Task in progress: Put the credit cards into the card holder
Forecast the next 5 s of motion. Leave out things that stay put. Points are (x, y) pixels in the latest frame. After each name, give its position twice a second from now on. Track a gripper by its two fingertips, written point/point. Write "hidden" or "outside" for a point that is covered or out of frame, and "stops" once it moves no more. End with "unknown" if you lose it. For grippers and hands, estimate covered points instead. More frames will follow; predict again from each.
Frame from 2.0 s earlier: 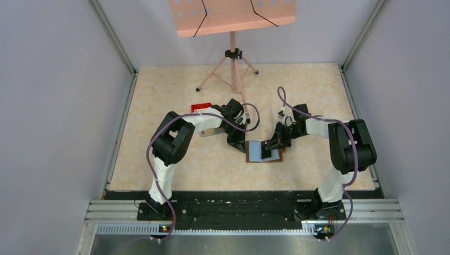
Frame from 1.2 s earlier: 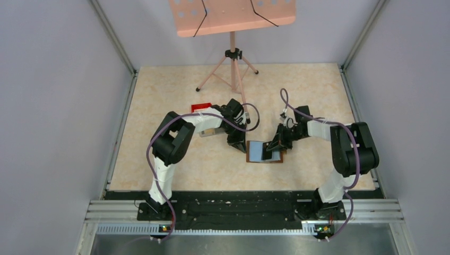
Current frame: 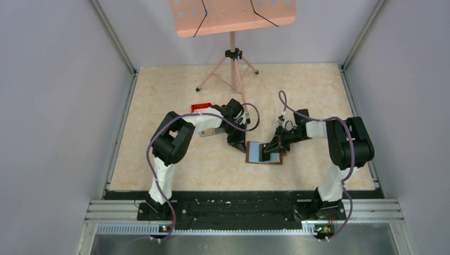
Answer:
robot's left gripper: (246, 151)/(246, 151) (246, 151)/(246, 151) (243, 152)/(243, 152) (244, 152)/(244, 152) (244, 152)/(244, 152) (245, 151)/(245, 151) (245, 151)/(245, 151) (247, 149)/(247, 149) (239, 146)/(245, 146) (227, 122)/(236, 121) (201, 125)/(209, 121)
robot's right gripper: (265, 152)/(265, 152) (260, 151)/(260, 151) (256, 150)/(258, 150) (253, 149)/(264, 151) (254, 150)/(268, 149) (254, 147)/(269, 146) (253, 151)/(266, 150) (253, 151)/(260, 152) (251, 147)/(262, 147) (241, 124)/(252, 124) (222, 116)/(231, 117)

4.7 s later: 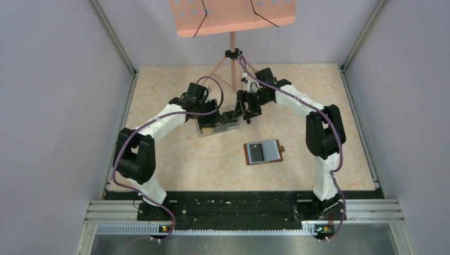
gold credit card: (206, 125) (201, 126) (201, 127) (200, 127) (201, 128) (210, 132) (225, 137) (230, 135) stops
clear plastic card tray: (217, 122) (212, 122) (211, 122) (211, 122) (213, 123) (222, 128) (237, 134) (242, 133) (245, 132) stops
pink tripod music stand: (233, 56) (217, 51) stops
robot's left gripper: (215, 126)/(223, 123) (194, 126)/(202, 123) (189, 127)/(197, 124) (189, 131)/(194, 129) (193, 132)/(193, 132) (198, 137)/(198, 137) (217, 140)/(217, 140) (223, 138)/(227, 137) stops
robot's right gripper: (233, 119)/(243, 119) (215, 114)/(223, 114) (215, 116)/(224, 116) (227, 117)/(237, 118) (231, 113)/(241, 115) (234, 118)/(244, 119) (235, 122)/(246, 123) (236, 125)/(247, 126) (234, 134)/(242, 133) (234, 139)/(240, 138) (236, 138)/(236, 138)

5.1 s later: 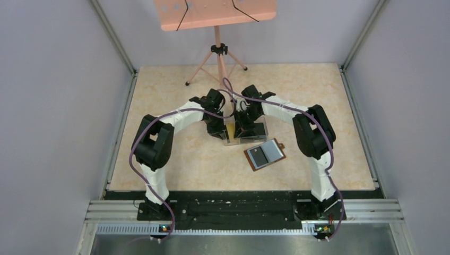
robot's left gripper: (223, 138)/(224, 138) (223, 138)/(224, 138) (222, 138)/(223, 138) (222, 138)/(223, 137) (223, 130)/(227, 130) (231, 136)/(236, 134) (239, 133)/(239, 133) (232, 134)/(236, 133) (227, 127)/(231, 126) (221, 128)/(225, 127) (220, 130)/(224, 130)
robot's right gripper: (236, 138)/(236, 138) (236, 138)/(236, 138) (239, 138)/(239, 138) (240, 138)/(240, 137) (240, 134)/(248, 133) (242, 137)/(247, 136) (241, 138)/(244, 138) (239, 136)/(246, 136) (235, 134)/(243, 134) (235, 133)/(236, 133) (231, 132)/(231, 132)

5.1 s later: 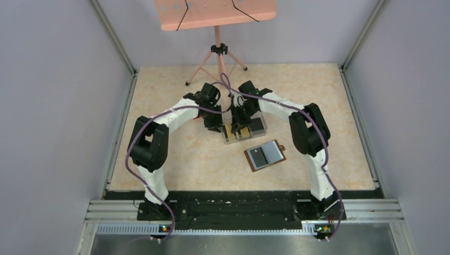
gold credit card: (230, 131) (230, 130) (231, 130) (231, 129) (231, 127) (232, 126) (239, 123) (245, 119) (246, 119) (247, 115) (246, 121)
robot's left gripper: (221, 132)/(223, 131) (222, 134)/(223, 134) (222, 134)/(223, 134) (223, 134)/(223, 134) (222, 129)/(226, 128) (227, 127)/(231, 125) (227, 126)/(232, 125) (231, 122)/(237, 119) (243, 114)/(245, 112) (245, 114)/(245, 114) (243, 118)/(243, 118)
robot's right gripper: (232, 133)/(233, 133) (234, 132)/(238, 131) (230, 133)/(239, 132) (232, 135)/(239, 133) (228, 136)/(238, 133) (234, 136)/(236, 135) (238, 132)/(238, 132) (245, 121)/(246, 121) (242, 125)/(242, 125) (243, 120)/(243, 120) (255, 116)/(262, 120)

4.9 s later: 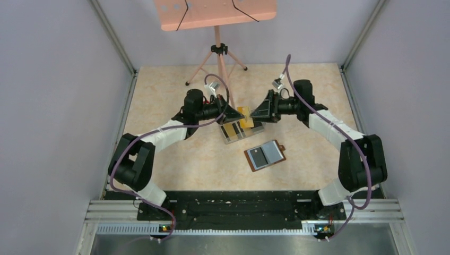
black credit card: (258, 157) (257, 158) (253, 159) (248, 157) stops
brown card holder with blue sleeves: (265, 155) (264, 155) (260, 157) (256, 157) stops
gold credit card: (245, 118) (251, 140) (251, 153) (250, 156) (252, 156) (251, 156) (250, 156) (251, 156) (254, 155) (255, 156) (251, 156)
robot's left gripper: (244, 116)/(244, 116) (254, 141)/(254, 141) (251, 153)/(251, 153) (249, 156)/(249, 156) (252, 155)/(252, 155) (249, 155)/(249, 155) (249, 154)/(249, 154) (250, 155)/(250, 155) (253, 155)/(253, 155) (255, 154)/(255, 154) (251, 156)/(251, 156)
robot's right gripper: (251, 115)/(255, 119) (273, 144)/(285, 148) (272, 158)/(277, 160) (269, 162)/(274, 164) stops

